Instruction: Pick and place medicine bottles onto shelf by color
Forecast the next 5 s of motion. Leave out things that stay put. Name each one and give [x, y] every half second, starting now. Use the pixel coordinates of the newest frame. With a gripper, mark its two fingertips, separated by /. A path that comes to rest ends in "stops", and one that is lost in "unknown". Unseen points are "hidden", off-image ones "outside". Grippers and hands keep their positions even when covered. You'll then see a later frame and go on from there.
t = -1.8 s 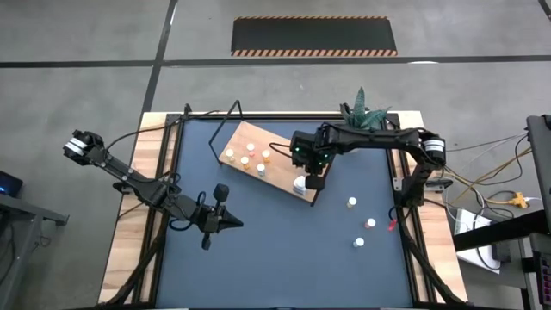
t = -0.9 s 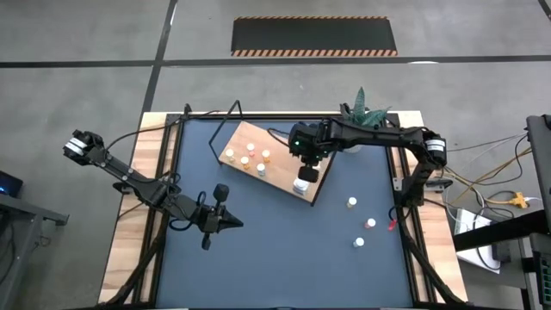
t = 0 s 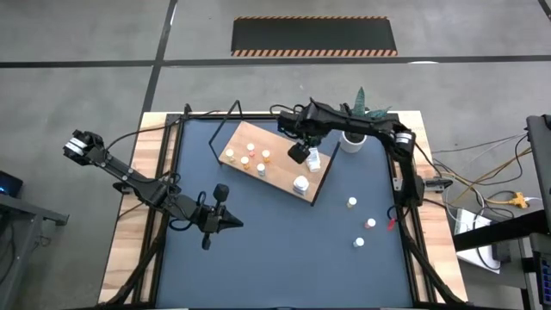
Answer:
large white medicine bottle with teal label: [313, 160] [313, 160] [313, 161] [313, 163] [311, 157] [307, 146] [292, 155] [281, 216] [284, 214] stops
robot's left gripper: [243, 225]/[243, 225] [243, 225]/[243, 225] [243, 225]/[243, 225] [243, 225]/[243, 225] [243, 225]/[243, 225] [243, 225]/[243, 225] [245, 224]/[245, 224] [249, 224]/[249, 224] [265, 204]/[267, 221] [280, 202]/[283, 222] [289, 208]/[291, 226]
robot's right gripper: [306, 150]/[316, 139] [305, 159]/[316, 147] [306, 161]/[317, 150] [303, 161]/[312, 152] [303, 160]/[311, 152] [296, 142]/[304, 133] [289, 161]/[293, 149] [283, 221]/[278, 204] [292, 218]/[288, 201] stops

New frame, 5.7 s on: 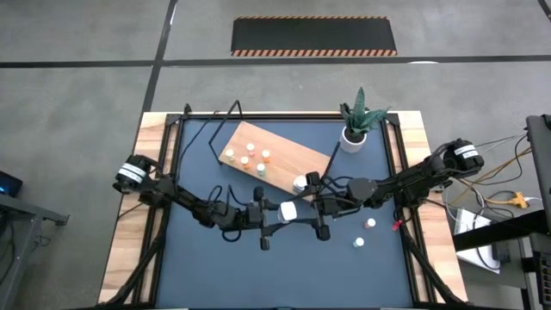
large white medicine bottle with teal label: [287, 213] [275, 217] [241, 228] [222, 244] [224, 244] [225, 244] hidden hidden [243, 231] [268, 219] [276, 224]
robot's left gripper: [290, 210]/[291, 222] [281, 214]/[283, 225] [226, 234]/[229, 243] [210, 243]/[213, 252] [210, 243]/[214, 252] [213, 238]/[218, 252] [214, 237]/[214, 254] [218, 236]/[218, 249] [231, 229]/[231, 237] [266, 215]/[267, 224] [272, 218]/[273, 228]
robot's right gripper: [288, 217]/[286, 200] [298, 219]/[293, 195] [312, 216]/[307, 194] [307, 220]/[302, 199] [307, 220]/[302, 200] [308, 221]/[303, 200] [308, 221]/[303, 200] [308, 221]/[303, 201] [310, 226]/[304, 207] [298, 235]/[292, 212] [284, 233]/[280, 209]

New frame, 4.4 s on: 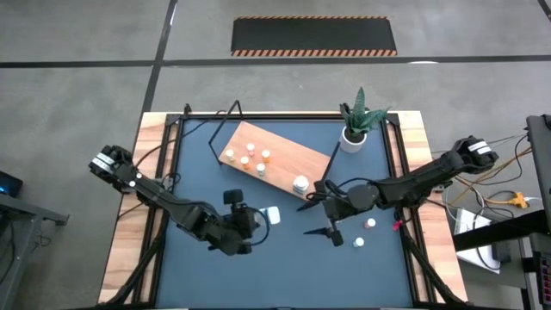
large white medicine bottle with teal label: [266, 217] [275, 224] [277, 225] [282, 227] [301, 237] [301, 242] [299, 244] [298, 246] [298, 248] [286, 242] [272, 235]
robot's left gripper: [259, 213]/[260, 222] [271, 218]/[272, 228] [274, 218]/[275, 228] [273, 217]/[274, 232] [277, 225]/[276, 243] [282, 225]/[279, 244] [286, 228]/[281, 247] [294, 232]/[288, 250] [293, 237]/[289, 248] [293, 237]/[289, 248] [287, 237]/[283, 248]
robot's right gripper: [302, 233]/[296, 212] [286, 232]/[281, 209] [281, 232]/[277, 213] [284, 235]/[280, 221] [307, 249]/[306, 236] [302, 250]/[303, 246] [300, 251]/[302, 248] [300, 251]/[301, 249] [300, 252]/[301, 250] [299, 248]/[300, 246] [298, 241]/[298, 238]

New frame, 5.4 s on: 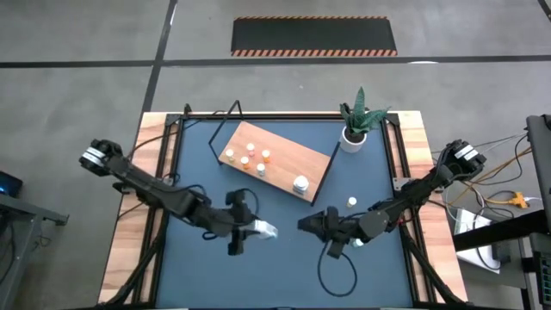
robot's left gripper: [260, 222]/[260, 232] [254, 224]/[255, 233] [256, 224]/[257, 238] [257, 221]/[257, 237] [259, 221]/[259, 229] [259, 229]/[258, 230] [258, 230]/[258, 231] [260, 231]/[260, 232] [259, 232]/[259, 233] [258, 232]/[258, 233] [267, 232]/[267, 233]
robot's right gripper: [298, 227]/[298, 221] [298, 227]/[298, 220] [298, 226]/[298, 216] [291, 224]/[291, 212] [276, 222]/[276, 220] [259, 226]/[259, 226] [262, 226]/[262, 226] [262, 228]/[262, 228] [263, 228]/[263, 228] [264, 226]/[264, 226] [279, 222]/[279, 222]

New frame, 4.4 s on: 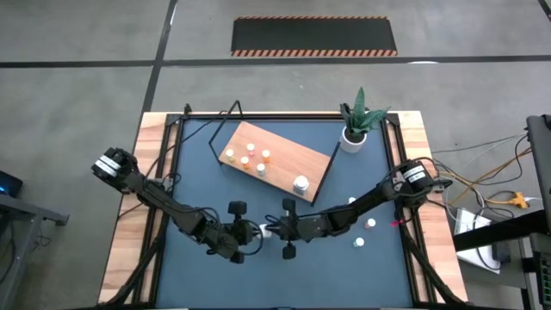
robot's left gripper: [258, 232]/[258, 233] [267, 233]/[267, 234] [268, 229]/[268, 230] [266, 228]/[266, 229] [269, 229]/[269, 231] [266, 221]/[268, 236] [265, 221]/[266, 236] [267, 222]/[268, 237] [265, 220]/[265, 234] stops
robot's right gripper: [264, 227]/[264, 227] [275, 221]/[275, 221] [289, 219]/[289, 219] [291, 221]/[291, 221] [294, 222]/[294, 222] [298, 224]/[298, 224] stops

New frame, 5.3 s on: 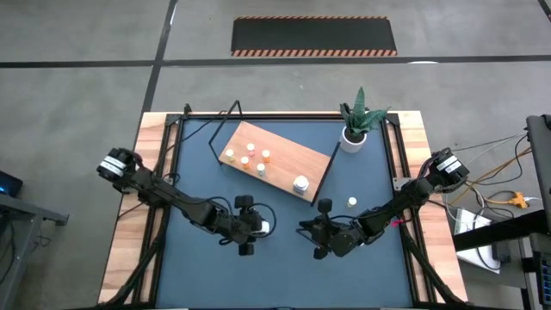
large white medicine bottle with teal label: [261, 228] [267, 225] [276, 201] [286, 175] [292, 168] [297, 163] [298, 166] stops
robot's left gripper: [264, 222]/[264, 232] [269, 222]/[268, 233] [281, 200]/[278, 210] [293, 161]/[291, 171] [300, 149]/[298, 158] [302, 157]/[301, 166] [303, 160]/[301, 168] [303, 160]/[300, 171] [300, 158]/[298, 170] [284, 209]/[280, 224] [259, 216]/[255, 231]
robot's right gripper: [299, 224]/[299, 224] [302, 225]/[302, 225] [311, 230]/[311, 230] [317, 230]/[317, 230] [319, 231]/[319, 231] [320, 231]/[320, 231] [320, 231]/[320, 231] [320, 231]/[320, 231] [320, 229]/[320, 229] [317, 224]/[317, 224] [311, 218]/[311, 218]

